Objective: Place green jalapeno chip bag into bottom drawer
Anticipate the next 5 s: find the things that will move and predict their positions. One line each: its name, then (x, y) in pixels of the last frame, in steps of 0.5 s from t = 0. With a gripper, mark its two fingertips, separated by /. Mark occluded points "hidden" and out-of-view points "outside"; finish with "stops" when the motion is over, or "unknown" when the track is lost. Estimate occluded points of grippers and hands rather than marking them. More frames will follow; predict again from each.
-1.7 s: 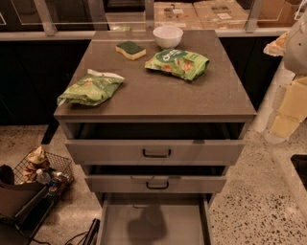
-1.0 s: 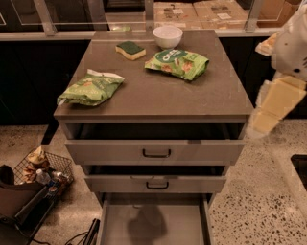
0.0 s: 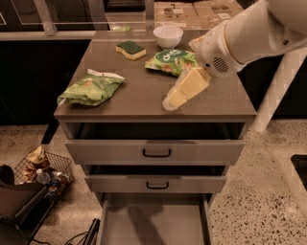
green jalapeno chip bag: (91, 89) (91, 89) (91, 89) (91, 89) (91, 89) (91, 89) (91, 89) (91, 89) (90, 89) (87, 90) (83, 92)
robot gripper: (168, 106)/(190, 44) (139, 100)/(162, 39) (126, 96)/(149, 37) (118, 92)/(141, 39) (101, 85)/(122, 47) (96, 92)/(116, 53) (90, 98)/(109, 60) (85, 105)/(103, 66) (80, 110)/(98, 71) (75, 111)/(91, 75) (73, 107)/(84, 79)

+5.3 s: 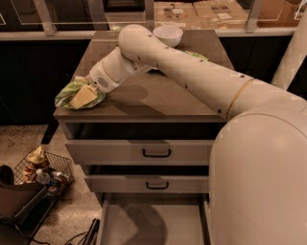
green jalapeno chip bag: (81, 93) (81, 94) (81, 94) (84, 93) (87, 92) (107, 118) (126, 145) (145, 170) (161, 194) (161, 198) (160, 201)
robot gripper: (71, 104)/(80, 82) (71, 103)/(77, 86) (71, 102)/(77, 87) (75, 101)/(80, 86) (82, 100)/(86, 83) (103, 129)/(106, 108) (123, 157)/(125, 134) (142, 185)/(146, 159) (158, 211)/(162, 186) (158, 215)/(162, 190) (156, 217)/(161, 193)

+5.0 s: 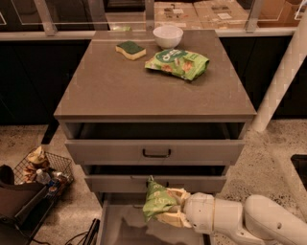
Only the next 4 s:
green jalapeno chip bag: (160, 201) (166, 222) (169, 237) (169, 243) (160, 237) (152, 231) (147, 227) (146, 228) (144, 230)
robot gripper: (156, 217)/(161, 193) (162, 236)/(167, 214) (165, 243)/(169, 229) (164, 243)/(168, 235) (157, 243)/(160, 229) (149, 240)/(152, 223) (143, 237)/(147, 221) (143, 237)/(147, 221) (141, 239)/(146, 222)

